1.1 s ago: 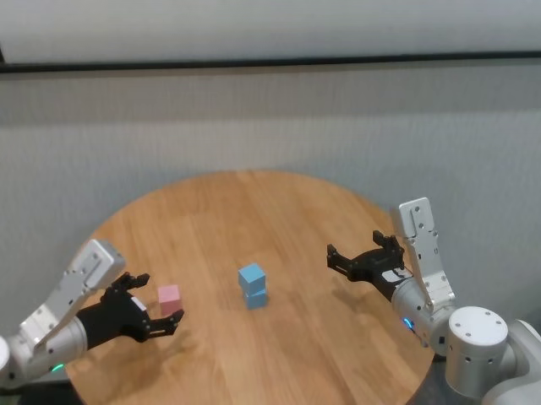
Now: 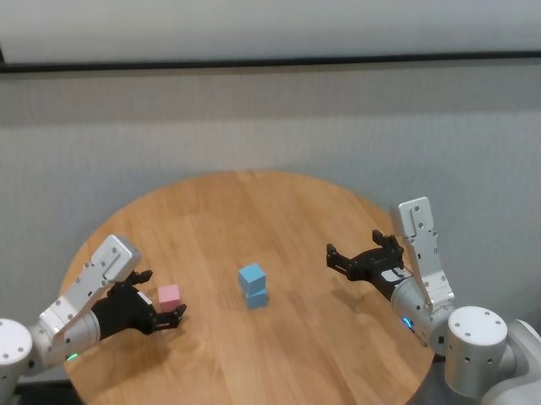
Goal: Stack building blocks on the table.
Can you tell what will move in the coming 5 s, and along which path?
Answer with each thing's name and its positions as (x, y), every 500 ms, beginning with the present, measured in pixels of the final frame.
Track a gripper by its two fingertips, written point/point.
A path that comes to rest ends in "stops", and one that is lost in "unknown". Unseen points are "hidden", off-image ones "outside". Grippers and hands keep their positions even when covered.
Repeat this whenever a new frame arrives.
pink block: (170, 300) (169, 300) (169, 299) (167, 298) (164, 297) (162, 294) (169, 284) (192, 262) (203, 263) (218, 259) (233, 257)
robot's left gripper: (152, 269)/(184, 300) (153, 268)/(185, 299) (153, 269)/(185, 299) (155, 273)/(183, 298) (161, 277)/(179, 294) (164, 276)/(177, 288) (172, 264)/(185, 277) (193, 247)/(206, 261) (208, 243)/(220, 256) (225, 240)/(237, 254) (241, 238)/(253, 251)

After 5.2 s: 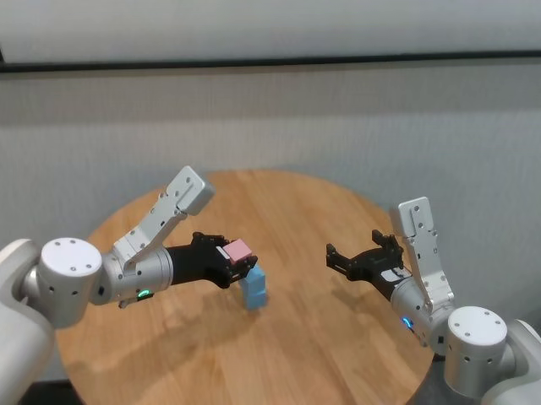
pink block: (238, 256) (241, 256) (247, 255) (249, 255) (250, 257) (250, 258) stops
robot's left gripper: (244, 239)/(256, 252) (248, 239)/(259, 252) (253, 239)/(264, 251) (255, 240)/(266, 251) (255, 242)/(267, 253) (255, 243)/(267, 255) (255, 244)/(267, 256) (255, 245)/(267, 257) (252, 234)/(271, 252) (236, 204)/(265, 229) (203, 192)/(235, 219)

